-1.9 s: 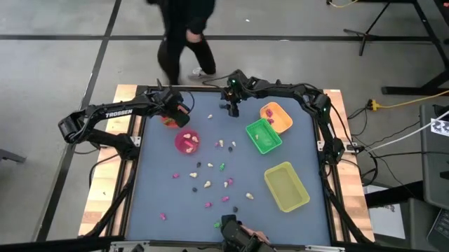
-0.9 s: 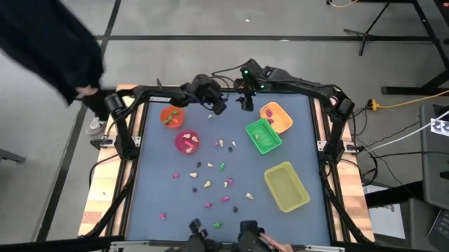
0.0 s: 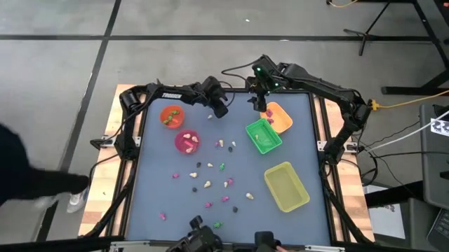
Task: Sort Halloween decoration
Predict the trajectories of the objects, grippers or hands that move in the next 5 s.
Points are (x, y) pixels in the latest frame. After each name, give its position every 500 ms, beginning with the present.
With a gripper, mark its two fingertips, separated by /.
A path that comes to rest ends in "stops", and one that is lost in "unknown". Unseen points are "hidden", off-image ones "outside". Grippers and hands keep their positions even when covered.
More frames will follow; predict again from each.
black Halloween figurine: hidden hidden hidden hidden hidden hidden hidden hidden (230, 111) (236, 120) (246, 135)
robot's left gripper: (222, 102)/(225, 107) (218, 100)/(221, 104) (214, 96)/(218, 99) (217, 95)/(221, 99) (217, 96)/(220, 100) (217, 97)/(220, 100) (218, 98)/(219, 99) (218, 97)/(219, 99) (226, 105)/(227, 106) (238, 122)/(238, 124) (246, 135)/(246, 137)
robot's right gripper: (248, 101)/(249, 92) (248, 101)/(249, 92) (248, 101)/(249, 92) (248, 101)/(249, 92) (248, 101)/(249, 92) (248, 101)/(249, 92) (248, 101)/(249, 92) (248, 101)/(249, 92) (249, 102)/(250, 92) (256, 102)/(257, 93) (260, 109)/(261, 100)

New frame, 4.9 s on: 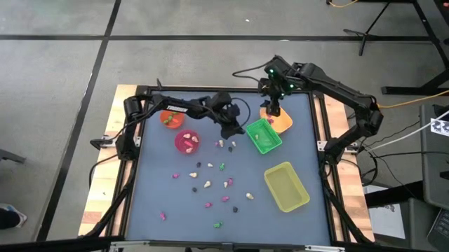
black Halloween figurine: (243, 132) (254, 146) (265, 161) (277, 171) (273, 176) stops
robot's left gripper: (244, 132)/(244, 133) (259, 150)/(259, 152) (265, 161)/(265, 164) (278, 171)/(278, 174) (278, 171)/(278, 177) (277, 164)/(277, 172) (254, 138)/(255, 145) (225, 116)/(227, 123) (213, 106)/(216, 112) (211, 110)/(215, 116) (210, 111)/(214, 116)
robot's right gripper: (261, 107)/(262, 97) (259, 120)/(259, 109) (259, 127)/(257, 116) (254, 123)/(252, 113) (253, 123)/(251, 112) (253, 123)/(251, 112) (254, 117)/(254, 106) stops

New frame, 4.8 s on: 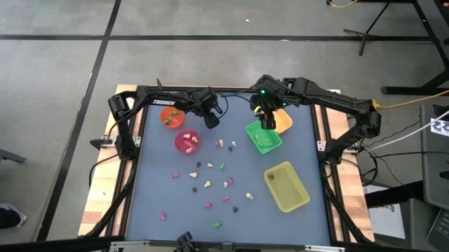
robot's left gripper: (210, 112)/(214, 117) (210, 111)/(214, 116) (209, 114)/(213, 119) (210, 116)/(212, 118) (211, 117)/(211, 118) (211, 116)/(211, 117) (226, 119)/(226, 120) (247, 123)/(248, 124) (255, 128)/(256, 129) stops
robot's right gripper: (256, 115)/(256, 104) (256, 115)/(256, 104) (258, 116)/(257, 105) (268, 109)/(268, 98) (268, 108)/(268, 98) (258, 110)/(259, 100) stops

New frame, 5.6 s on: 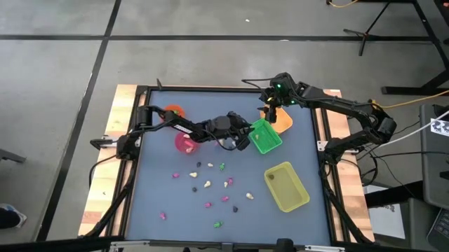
robot's left gripper: (253, 125)/(255, 129) (252, 124)/(254, 128) (253, 121)/(255, 125) (244, 122)/(245, 127) (219, 133)/(221, 138) (216, 142)/(217, 147) stops

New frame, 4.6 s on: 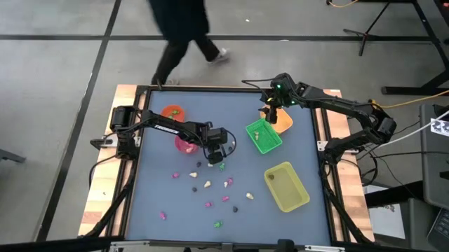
purple Halloween figurine: hidden hidden hidden hidden hidden (258, 114) (266, 112) stops
robot's left gripper: (218, 144)/(218, 145) (218, 144)/(218, 145) (218, 144)/(218, 145) (219, 143)/(219, 143) (236, 134)/(236, 135) (254, 115)/(254, 116) (271, 113)/(272, 113) (274, 110)/(275, 112) (273, 108)/(276, 113) (275, 117)/(277, 123) (267, 133)/(268, 140)
robot's right gripper: (259, 109)/(261, 100) (259, 109)/(261, 100) (259, 109)/(261, 100) (259, 109)/(261, 100) (261, 104)/(263, 94) (265, 99)/(268, 89) stops

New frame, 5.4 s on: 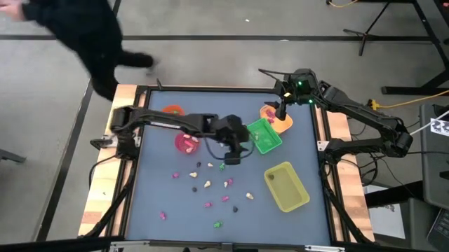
robot's left gripper: (248, 142)/(247, 150) (222, 146)/(222, 154) (225, 134)/(223, 141) (226, 137)/(222, 142) (226, 140)/(221, 144) (225, 141)/(221, 145) stops
robot's right gripper: (265, 102)/(268, 92) (264, 104)/(267, 94) (264, 104)/(267, 94) (264, 104)/(267, 94) (264, 104)/(267, 94) (264, 104)/(267, 94) (264, 104)/(267, 94) (263, 105)/(266, 95) (260, 108)/(262, 99) stops

